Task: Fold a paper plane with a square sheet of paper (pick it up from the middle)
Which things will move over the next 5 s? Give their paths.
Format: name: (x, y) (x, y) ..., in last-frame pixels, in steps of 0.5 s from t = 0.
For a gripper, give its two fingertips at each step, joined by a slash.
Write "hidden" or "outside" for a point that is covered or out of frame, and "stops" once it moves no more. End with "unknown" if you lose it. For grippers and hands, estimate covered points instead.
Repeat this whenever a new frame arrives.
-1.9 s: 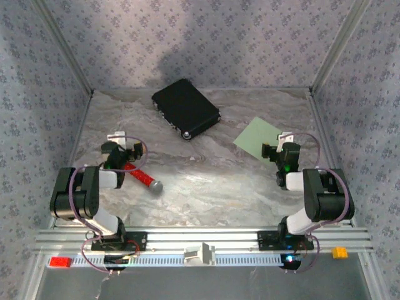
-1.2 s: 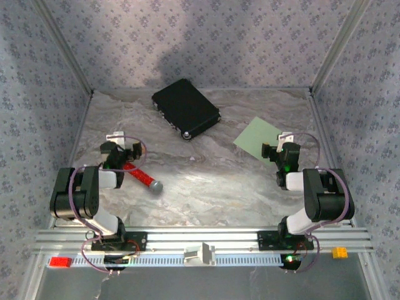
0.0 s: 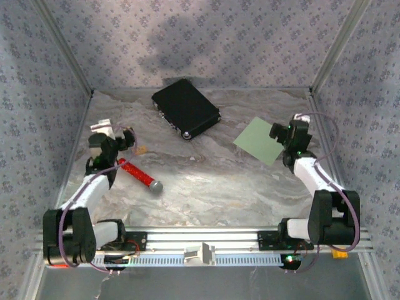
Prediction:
light green square paper: (263, 141) (263, 141) (259, 142) (239, 166) (239, 167) (226, 173) (218, 177) stops
robot's left gripper: (106, 134)/(128, 129) (138, 142)/(154, 134) (148, 151)/(165, 144) (137, 151)/(155, 145) (152, 157)/(167, 151) (164, 158)/(180, 155) (170, 159)/(188, 156) (183, 160)/(202, 160) (208, 168)/(228, 173) (207, 171)/(228, 176) (206, 173)/(226, 178)
robot's right gripper: (278, 127)/(300, 135) (258, 137)/(271, 147) (250, 144)/(262, 152) (232, 171)/(246, 175) (237, 157)/(250, 164) (223, 165)/(236, 169) (216, 167)/(228, 172) (228, 156)/(241, 164) (249, 162)/(264, 175) (250, 164)/(264, 178) (249, 165)/(263, 179)

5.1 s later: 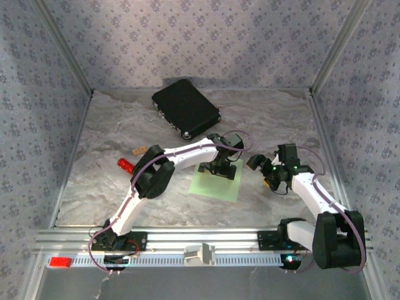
light green square paper: (217, 177) (217, 177) (217, 177) (217, 176) (221, 172) (224, 167) (228, 165) (231, 171) (225, 172) (228, 172) (224, 173)
robot's left gripper: (206, 172)/(227, 177) (206, 173)/(227, 178) (206, 173)/(226, 178) (206, 173)/(226, 177) (209, 174)/(221, 176) (217, 165)/(225, 164) (221, 163)/(227, 160) (224, 169)/(229, 165) (218, 172)/(224, 168) (216, 172)/(226, 167) (208, 171)/(219, 169)
robot's right gripper: (249, 165)/(263, 180) (248, 166)/(262, 180) (248, 166)/(262, 180) (249, 166)/(262, 180) (249, 165)/(263, 179) (254, 159)/(268, 174) (253, 156)/(266, 170) (250, 155)/(262, 169) (243, 159)/(255, 172) stops

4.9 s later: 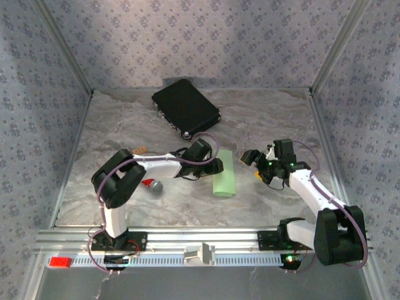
robot's right gripper: (242, 160)/(254, 173) (242, 160)/(254, 173) (242, 161)/(254, 173) (242, 161)/(254, 174) (242, 161)/(254, 174) (241, 161)/(254, 174) (238, 164)/(250, 176) (237, 165)/(250, 176) (237, 165)/(249, 176) (237, 165)/(248, 175) (236, 167)/(245, 174)

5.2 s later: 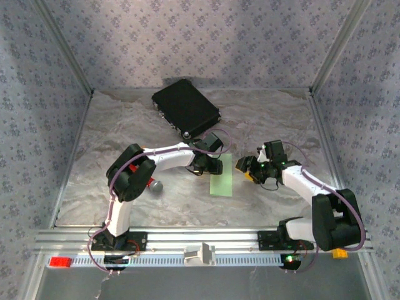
robot's left gripper: (205, 171)/(217, 172) (205, 172)/(217, 172) (205, 172)/(217, 172) (205, 172)/(217, 172) (206, 172)/(218, 172) (206, 164)/(217, 164) (220, 164)/(221, 164) (219, 168)/(219, 168) (215, 171)/(215, 171) (215, 164)/(215, 164) (214, 164)/(214, 164)
robot's right gripper: (236, 167)/(244, 175) (234, 174)/(236, 176) (229, 175)/(229, 175) stops

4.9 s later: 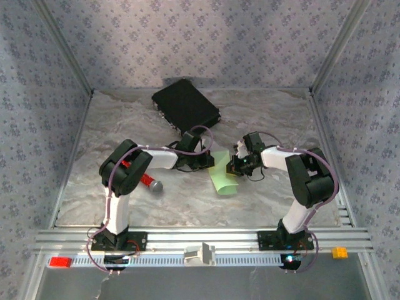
robot's left gripper: (214, 165)/(214, 165) (213, 161)/(213, 161) (212, 159)/(212, 159) (209, 155)/(209, 155) (207, 153)/(207, 153) (205, 153)/(206, 152) (217, 157)/(217, 156) (220, 170)/(221, 170) (216, 175)/(216, 174) (218, 176)/(219, 175) (215, 180)/(216, 180)

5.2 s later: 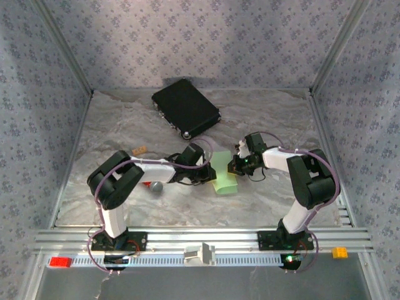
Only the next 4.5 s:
robot's left gripper: (215, 178)/(216, 178) (218, 184)/(218, 183) (216, 185)/(217, 185) (219, 187)/(221, 186) (219, 192)/(220, 192) (212, 197)/(213, 197) (201, 173)/(202, 173) (212, 157)/(213, 156) stops
robot's right gripper: (229, 172)/(229, 172) (229, 172)/(229, 172) (229, 172)/(229, 172) (229, 172)/(229, 172) (229, 172)/(229, 172) (229, 172)/(229, 172) (226, 173)/(227, 173) (237, 178)/(242, 181) (231, 187)/(237, 190) (229, 191)/(236, 195)

